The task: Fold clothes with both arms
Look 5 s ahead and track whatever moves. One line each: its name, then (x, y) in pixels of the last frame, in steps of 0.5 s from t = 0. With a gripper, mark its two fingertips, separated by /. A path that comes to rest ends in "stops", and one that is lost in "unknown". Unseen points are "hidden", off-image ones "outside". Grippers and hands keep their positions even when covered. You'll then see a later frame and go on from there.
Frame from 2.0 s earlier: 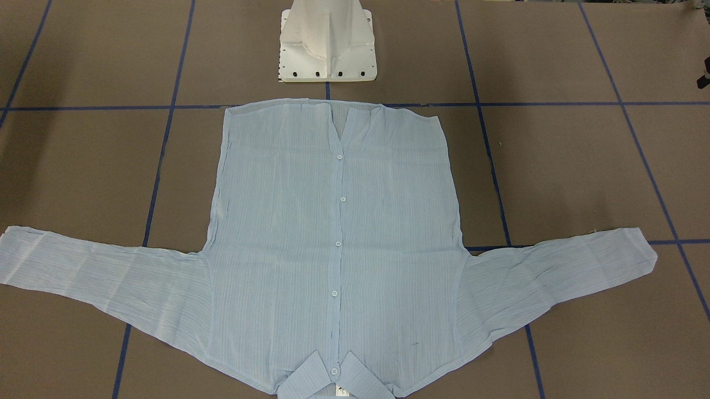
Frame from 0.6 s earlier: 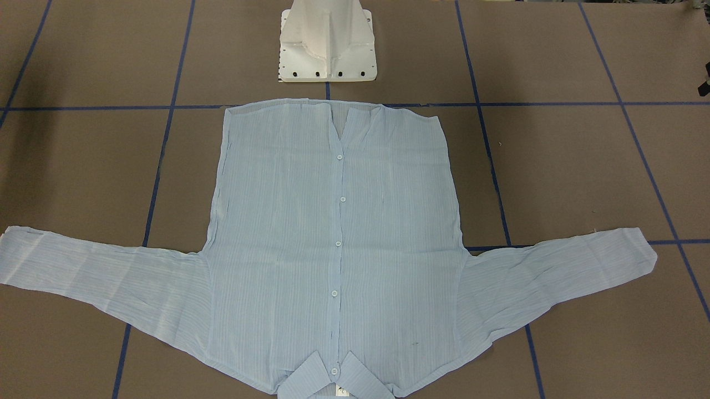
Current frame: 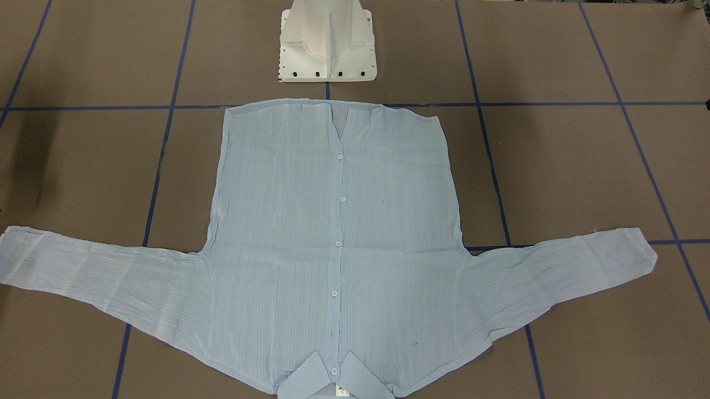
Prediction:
light blue button-up shirt: (332, 253) (332, 253) (332, 253) (332, 253) (332, 253) (334, 253) (341, 252) (348, 251) (353, 249) stops
robot's right gripper: outside (25, 230)/outside (25, 239)/(2, 240) (20, 245)/(14, 245) (20, 247)/(18, 247) (40, 264)/(39, 264) (146, 277)/(145, 277) (253, 266)/(252, 266) (341, 251)/(340, 252) (381, 237)/(379, 238) (413, 226)/(383, 236)

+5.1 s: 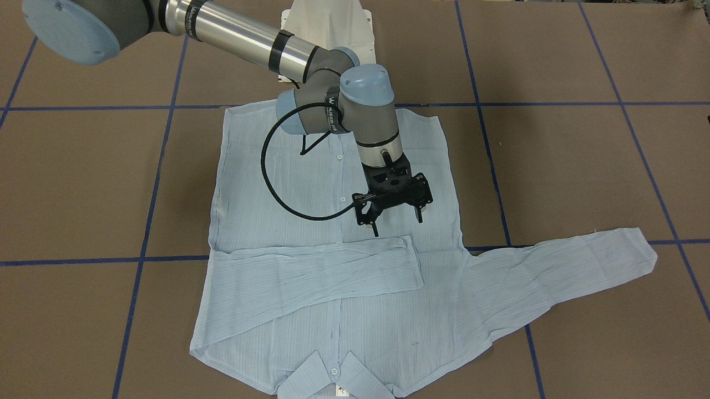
robot's left gripper: outside outside outside outside/(686, 185) (700, 222)/(667, 220) (667, 237)/(638, 233) (650, 237)/(625, 233) (645, 235)/(623, 232) (640, 233)/(624, 231) (628, 234)/(628, 234) (602, 237)/(602, 237)
robot's right gripper: (417, 223)/(379, 236) (365, 245)/(321, 251) (216, 264)/(164, 273) (51, 260)/outside (8, 252)/outside stops

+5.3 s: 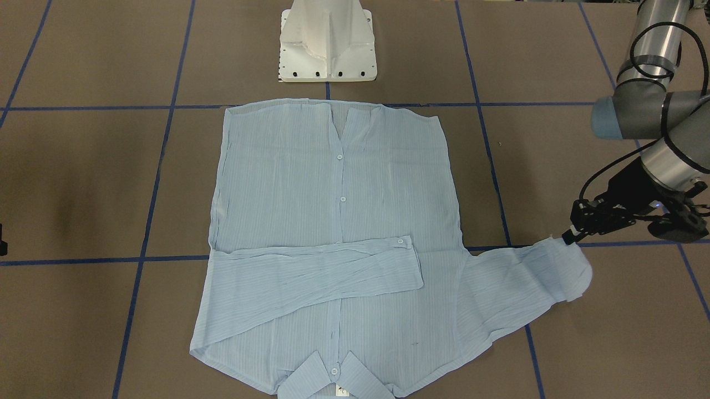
light blue button-up shirt: (353, 248) (346, 248) (339, 247) stops
robot's left gripper: (567, 241)/(566, 241) (433, 224)/(432, 224) (350, 213)/(349, 213) (319, 209)/(318, 209) (296, 197)/(285, 197) (299, 187)/(263, 183) (334, 176)/(298, 170) (391, 153)/(355, 145) (437, 137)/(404, 132) (456, 133)/(423, 130) (452, 128)/(424, 127)
robot's right gripper: (5, 251)/outside (5, 251)/outside (5, 251)/outside (5, 251)/outside (5, 251)/outside (7, 250)/outside (65, 230)/(11, 239) (151, 180)/(107, 183) (182, 128)/(143, 128) (201, 112)/(163, 111) (203, 110)/(166, 109)

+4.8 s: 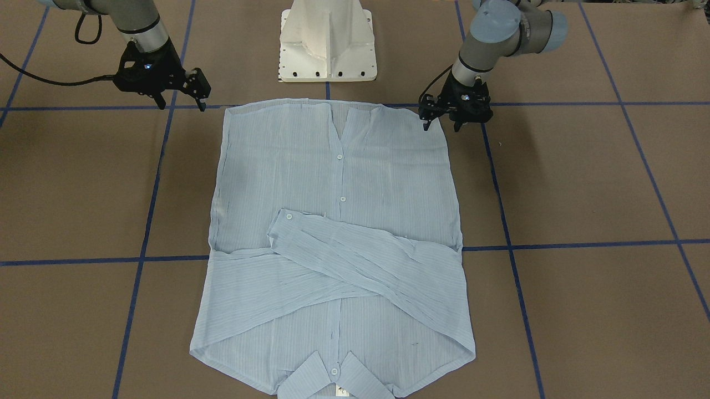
light blue button-up shirt: (336, 247) (336, 247) (336, 247) (336, 247) (336, 247) (336, 247) (336, 247) (336, 247) (333, 223) (329, 196) (325, 170)
robot's left gripper: (455, 131)/(425, 129) (442, 124)/(425, 124) (434, 121)/(433, 121) (433, 121)/(432, 121) (430, 119)/(430, 119) (426, 114)/(426, 114) (425, 113)/(425, 113) (425, 113)/(425, 113) (426, 113)/(425, 113) (429, 99)/(429, 99) (429, 30)/(429, 30)
robot's right gripper: (203, 111)/(166, 109) (203, 110)/(166, 109) (204, 109)/(167, 108) (210, 108)/(174, 106) (224, 111)/(194, 110) (234, 116)/(209, 115) (240, 115)/(219, 115) (239, 116)/(223, 116) (230, 116)/(230, 116) (223, 89)/(222, 89) (203, 19)/(203, 19)

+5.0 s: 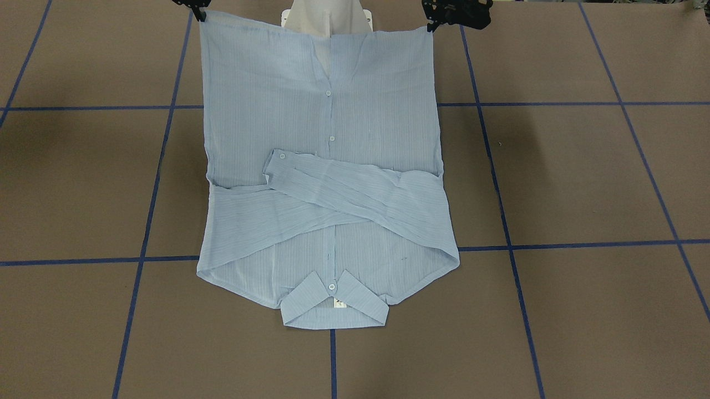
light blue button-up shirt: (325, 170) (326, 183) (326, 196) (327, 205) (327, 213) (327, 222) stops
robot's left gripper: (429, 31)/(429, 31) (419, 48)/(419, 48) (432, 102)/(432, 102) (440, 160)/(440, 160) (443, 213)/(443, 213) (444, 237)/(444, 237) (452, 247)/(452, 247) (454, 247)/(454, 247) (471, 239)/(444, 235) (482, 198)/(446, 191) (455, 170)/(422, 166)
robot's right gripper: (203, 20)/(203, 20) (204, 30)/(204, 30) (190, 83)/(190, 82) (204, 162)/(203, 162) (207, 214)/(207, 214) (200, 232)/(200, 232) (186, 242)/(186, 242) (194, 242)/(194, 242) (204, 246)/(173, 241) (201, 246)/(156, 241) (203, 245)/(158, 241)

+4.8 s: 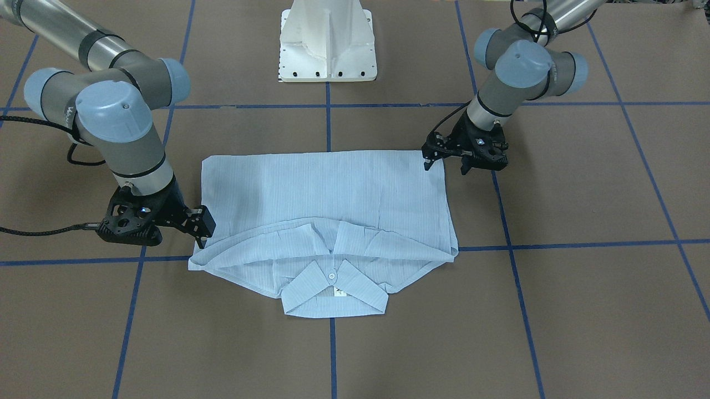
light blue button-up shirt: (327, 225) (327, 225) (340, 219) (359, 215) (405, 228) (430, 249) (442, 266) stops
robot's left gripper: (462, 174)/(428, 169) (443, 166)/(419, 164) (426, 159)/(426, 159) (472, 159)/(471, 159) (538, 224)/(537, 224) (548, 300)/(548, 300) (576, 335)/(563, 334) (598, 313)/(551, 306) (596, 302)/(549, 294) stops
robot's right gripper: (202, 245)/(157, 241) (203, 245)/(158, 241) (204, 245)/(159, 241) (209, 243)/(164, 239) (222, 240)/(178, 237) (236, 237)/(192, 236) (251, 234)/(206, 233) (313, 235)/(272, 227) (350, 243)/(313, 229) (358, 250)/(325, 238) (360, 253)/(328, 241)

